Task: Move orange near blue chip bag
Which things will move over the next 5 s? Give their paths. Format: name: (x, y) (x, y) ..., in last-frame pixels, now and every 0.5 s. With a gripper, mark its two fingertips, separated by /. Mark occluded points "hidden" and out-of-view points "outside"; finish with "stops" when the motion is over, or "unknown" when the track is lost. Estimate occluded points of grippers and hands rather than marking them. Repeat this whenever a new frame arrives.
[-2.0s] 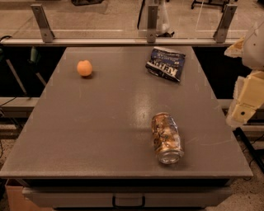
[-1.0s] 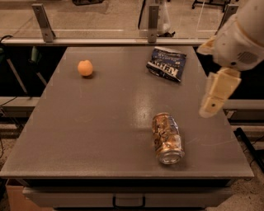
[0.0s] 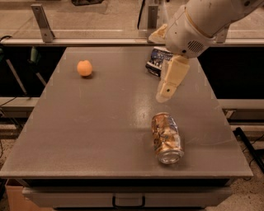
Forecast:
robot gripper: (160, 100)/(150, 38) (139, 92)/(136, 32) (115, 85)/(120, 28) (91, 78)/(102, 25) (83, 76)/(96, 25) (69, 72)/(88, 33) (61, 71)/(83, 41) (66, 77)/(87, 50) (70, 77)/(87, 56) (75, 74)/(86, 58) (79, 71)/(85, 61)

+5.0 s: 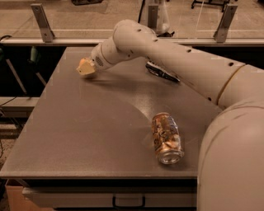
orange: (86, 66) (97, 59) (104, 57) (118, 54) (132, 54) (140, 56) stops
robot gripper: (79, 71)/(85, 61) (90, 65)/(96, 55) (97, 63)/(103, 53) (111, 59)/(117, 49) (125, 59)/(131, 50) (133, 62)/(139, 52) (135, 62)/(140, 52) (133, 65)/(144, 47) (133, 65)/(147, 44) (134, 63)/(150, 41) (142, 55)/(161, 32)

